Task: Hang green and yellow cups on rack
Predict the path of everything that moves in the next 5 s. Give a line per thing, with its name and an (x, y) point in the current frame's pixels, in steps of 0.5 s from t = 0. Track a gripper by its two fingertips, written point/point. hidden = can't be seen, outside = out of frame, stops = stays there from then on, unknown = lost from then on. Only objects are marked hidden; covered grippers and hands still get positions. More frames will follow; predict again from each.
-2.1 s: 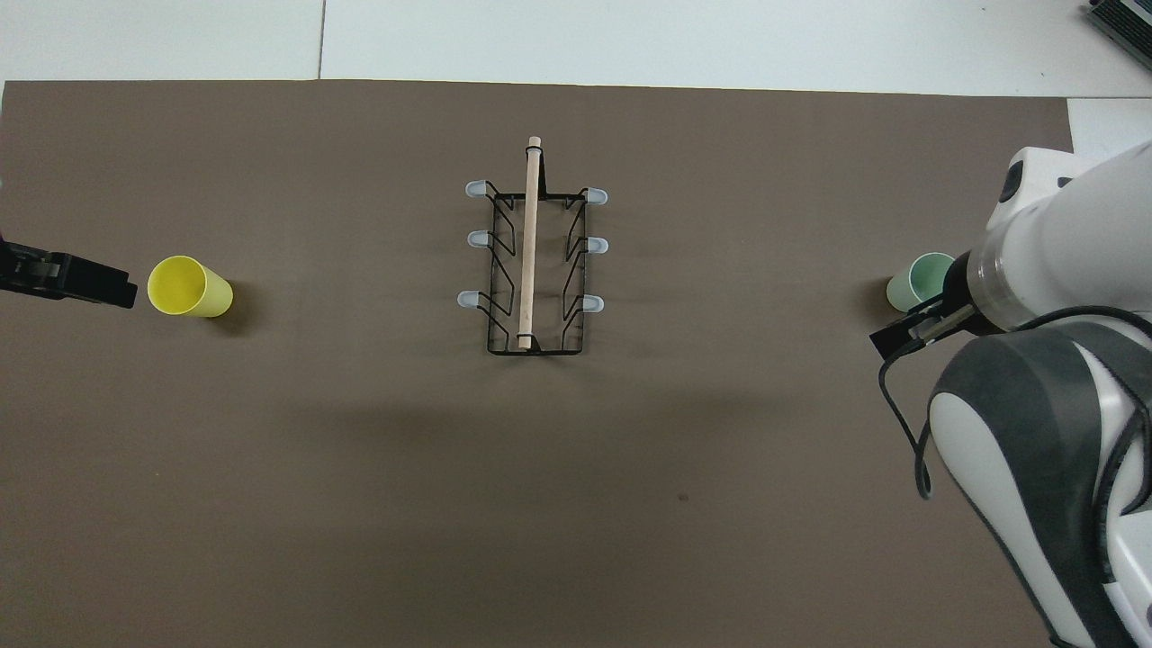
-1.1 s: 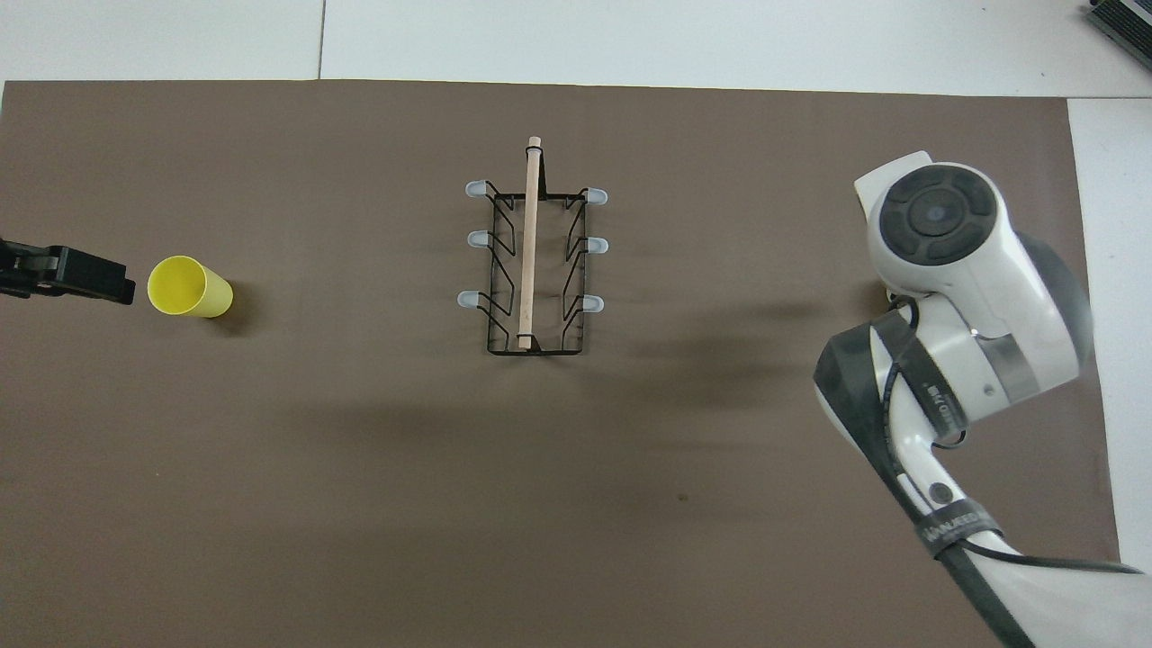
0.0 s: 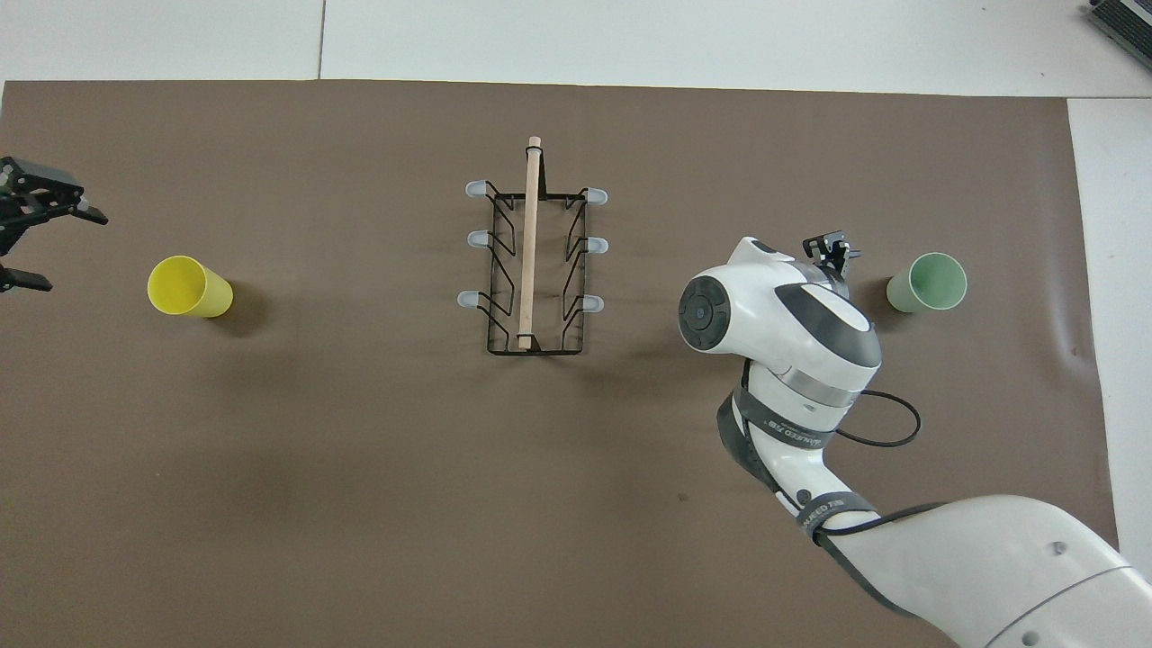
yellow cup: (189, 288) (189, 288) (189, 288) (189, 288) (191, 284) (197, 274) (202, 257) (207, 244) (214, 234) (248, 247) (307, 249)
robot's left gripper: (90, 205)/(56, 274) (98, 223)/(87, 292) (122, 242)/(127, 305) (168, 263)/(180, 321) (192, 261)/(213, 315) (200, 252)/(222, 307) (223, 245)/(239, 283) (199, 215)/(210, 261) (234, 209)/(221, 257) (252, 212)/(222, 255) (296, 200)/(259, 239)
robot's right gripper: (847, 259)/(865, 321) (862, 265)/(886, 324) (876, 265)/(900, 322) (885, 272)/(908, 329) (905, 263)/(929, 321) (922, 255)/(947, 311) (932, 260)/(951, 303) (936, 268)/(948, 308) (921, 272)/(922, 316) (839, 292)/(829, 339) (789, 292)/(771, 338)

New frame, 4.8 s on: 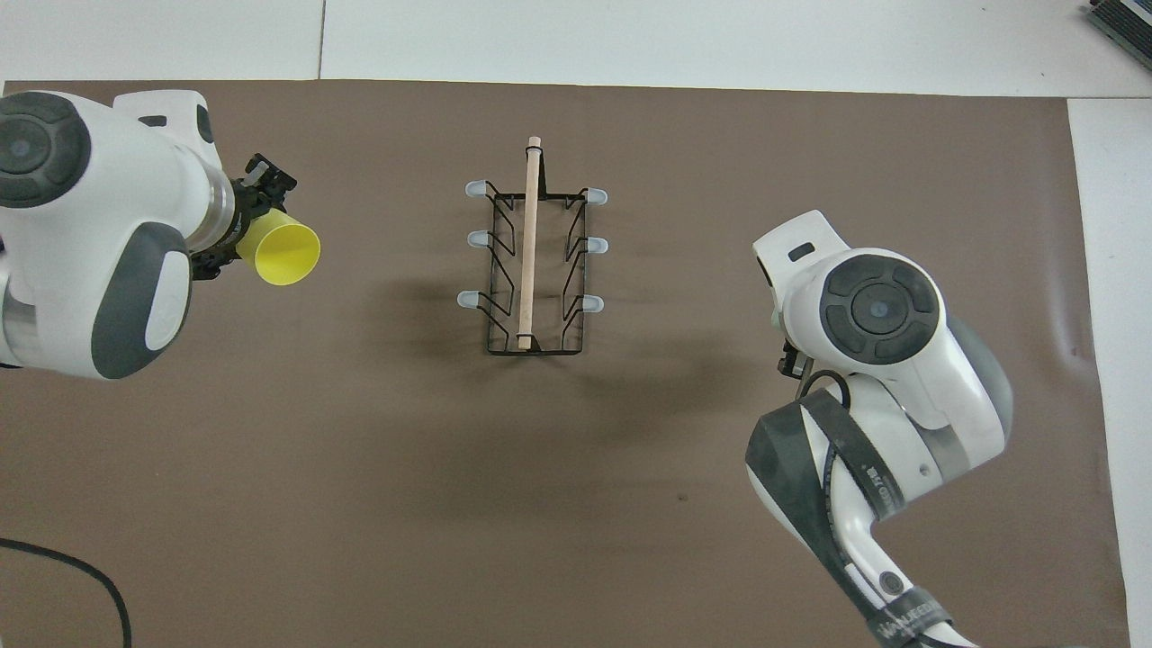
yellow cup: (279, 247) (348, 252) (373, 254) (400, 257) (433, 275) (458, 292) (468, 299) stops
green cup: hidden (742, 328) (730, 309) (770, 293) (810, 285) (770, 293) (624, 318) (614, 315) (598, 312) stops
robot's left gripper: (277, 208)/(243, 249) (333, 207)/(294, 244) (389, 218)/(348, 252) (417, 227)/(376, 260) (447, 244)/(407, 276) (478, 261)/(437, 294) (491, 250)/(435, 298) (439, 221)/(373, 262) (351, 226)/(269, 248) (206, 237)/(117, 234) (132, 256)/(41, 244)
robot's right gripper: (814, 288)/(800, 335) (754, 300)/(731, 347) (709, 292)/(691, 343) (740, 269)/(730, 325) (773, 250)/(766, 313) (733, 259)/(722, 319) (607, 280)/(584, 335) (597, 279)/(573, 329) (583, 283)/(560, 330) (577, 270)/(554, 315) (576, 273)/(554, 316)

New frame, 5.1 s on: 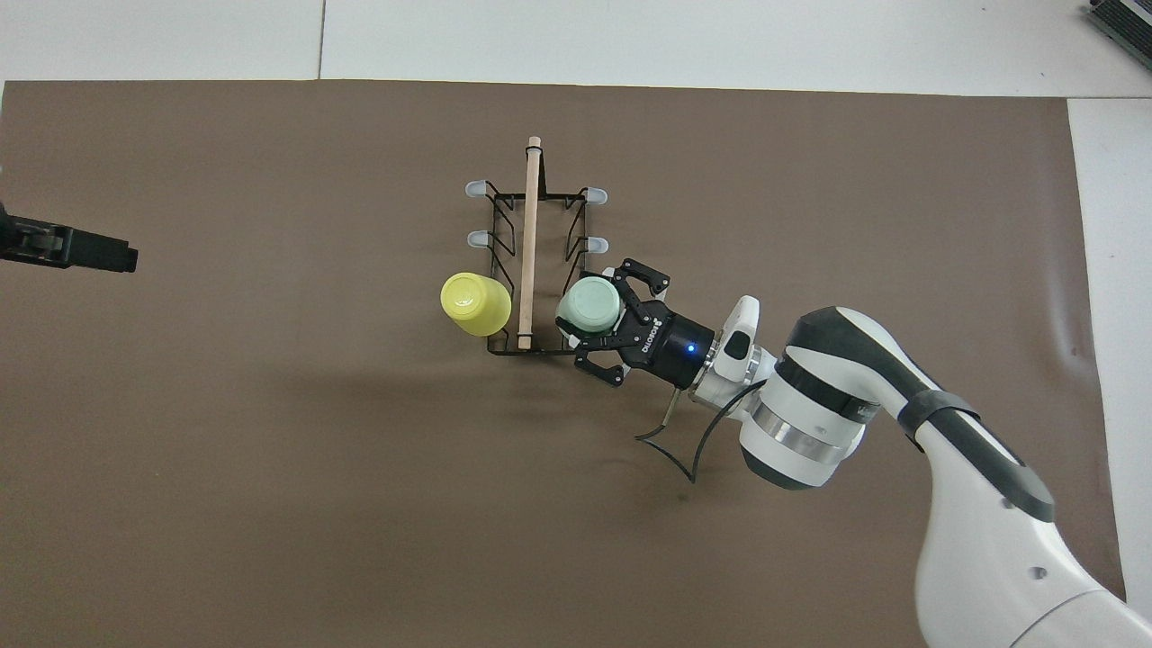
robot's left gripper: (126, 258)/(35, 246) (122, 277)/(31, 266) (137, 283)/(45, 273) stops
robot's right gripper: (576, 274)/(554, 318) (577, 276)/(555, 319) (590, 267)/(557, 330) (593, 248)/(557, 311) (603, 203)/(569, 279) (660, 184)/(638, 269) (727, 235)/(715, 323) (816, 289)/(802, 371) (913, 330)/(870, 393) (961, 348)/(891, 382) (1011, 332)/(934, 358)

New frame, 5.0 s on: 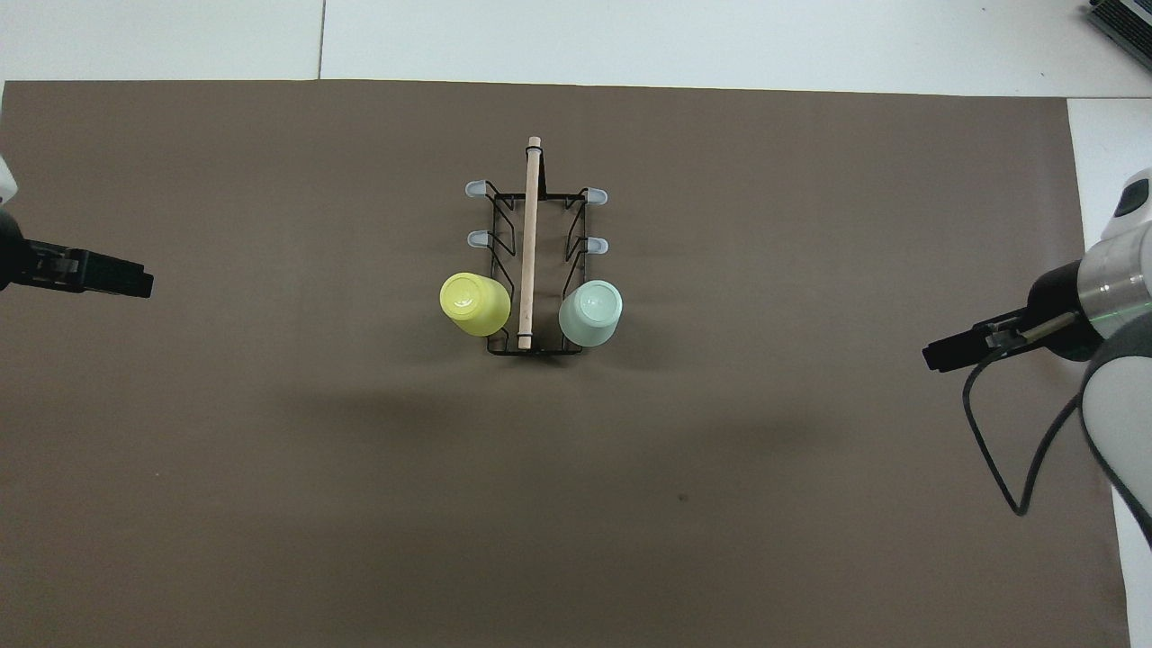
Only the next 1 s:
robot's right gripper: (1011, 332)/(934, 358) (1010, 322)/(928, 339) (1000, 320)/(918, 337)

